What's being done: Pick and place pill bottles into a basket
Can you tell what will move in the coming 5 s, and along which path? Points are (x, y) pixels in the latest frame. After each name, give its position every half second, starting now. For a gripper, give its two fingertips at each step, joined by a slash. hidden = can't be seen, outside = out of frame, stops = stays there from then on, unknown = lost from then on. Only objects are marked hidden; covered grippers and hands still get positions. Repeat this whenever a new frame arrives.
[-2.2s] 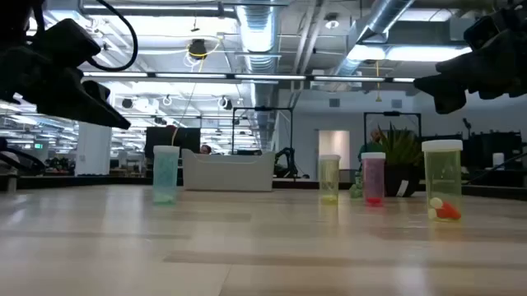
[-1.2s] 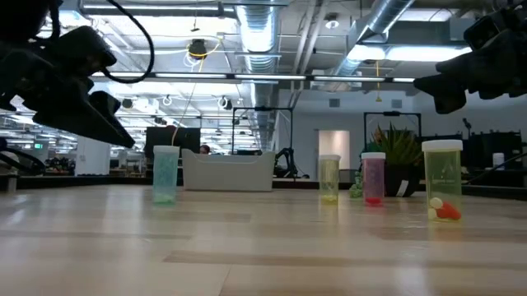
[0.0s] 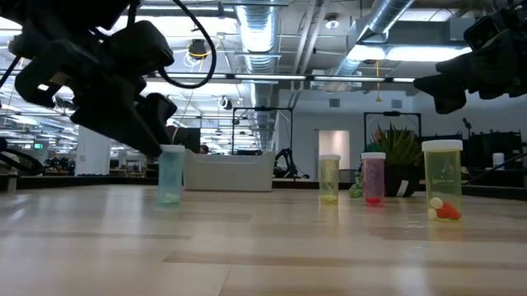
teal pill bottle: (170, 174) (172, 175) (173, 176) (173, 176) (178, 175) (191, 166) (204, 156) (218, 146) (215, 153) (213, 161) hidden
robot's left gripper: (181, 150)/(166, 148) (190, 148)/(178, 146) (189, 176)/(177, 177) (197, 167)/(186, 167) (194, 171)/(188, 171) (226, 129)/(229, 130) (225, 117)/(231, 118) (220, 139)/(225, 139) (217, 155)/(222, 155) (212, 159)/(217, 159) (215, 158)/(222, 158)

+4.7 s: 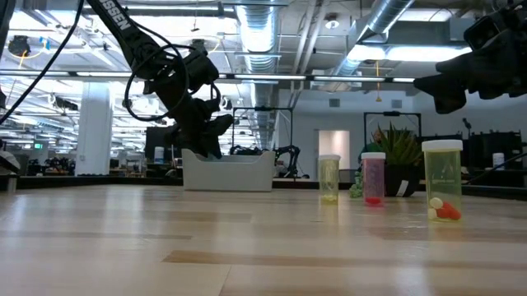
robot's left gripper: (212, 159)/(218, 158) (215, 158)/(222, 157) (218, 156)/(225, 155) (222, 176)/(230, 176) (225, 173)/(232, 174) (226, 168)/(239, 169) (238, 130)/(251, 127) (230, 86)/(236, 81) (142, 46)/(132, 19) (24, 73)/outside outside

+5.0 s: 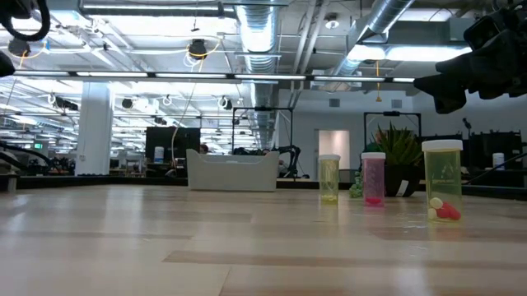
pale blue pill bottle: hidden hidden hidden hidden hidden hidden (1, 163) (104, 112) (188, 89) (224, 100) (243, 118)
robot's left gripper: outside outside (1, 137)/outside outside outside outside outside (127, 100)/(132, 100) (193, 69)/(202, 72) (225, 94)/(232, 97) (249, 112)/(255, 111)

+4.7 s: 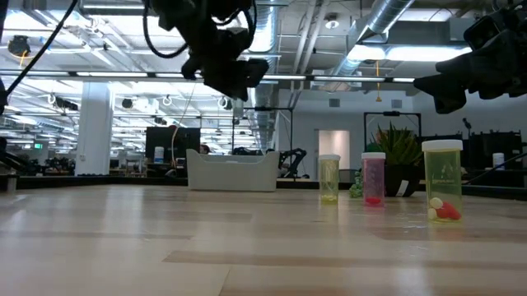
pale blue pill bottle: (238, 104) (247, 126) (255, 149) (257, 162) (256, 163) (257, 163) (252, 166) (252, 166) hidden hidden hidden
robot's left gripper: (235, 99)/(242, 100) (247, 117)/(253, 116) (257, 144)/(262, 143) (258, 158)/(263, 158) (258, 156)/(263, 156) (257, 158)/(263, 158) (251, 161)/(257, 161) (251, 161)/(258, 161) (255, 140)/(262, 139) (288, 102)/(295, 96) (312, 128)/(320, 124)

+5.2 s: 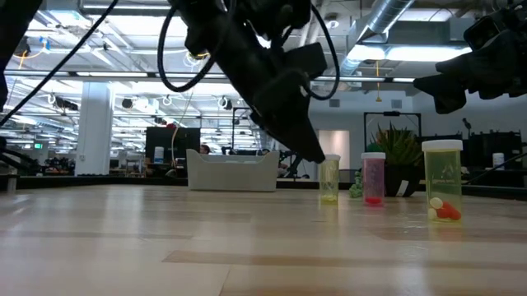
small yellow pill bottle: (329, 179) (329, 179) (329, 178) (329, 176) (316, 123) (261, 96) (228, 136) (218, 149) (212, 159) hidden hidden
white plastic basket: (232, 172) (232, 172) (232, 172) (232, 172) (232, 172) (232, 172) (232, 172) (232, 172) (232, 172) (225, 171) (220, 171)
robot's left gripper: (314, 153)/(322, 155) (325, 157)/(335, 158) (333, 164)/(342, 165) (334, 161)/(339, 162) (314, 107)/(320, 108) (256, 92)/(261, 92) (225, 130)/(231, 131) (214, 144)/(221, 145) (211, 155)/(217, 155) (208, 162)/(214, 161) (206, 164)/(212, 163)

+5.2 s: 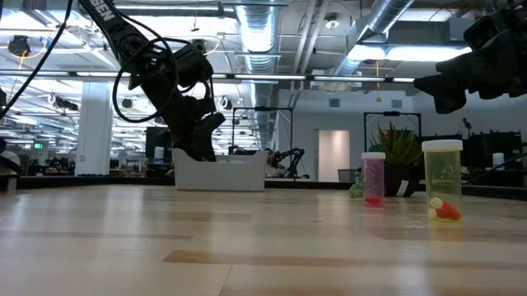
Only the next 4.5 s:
robot's left gripper: (206, 164)/(212, 163) (206, 164)/(212, 164) (207, 164)/(213, 164) (206, 164)/(217, 162) (222, 113)/(231, 107) (247, 71)/(249, 61) (222, 18)/(217, 3) (156, 2)/outside (123, 4)/outside (124, 19)/(104, 4)

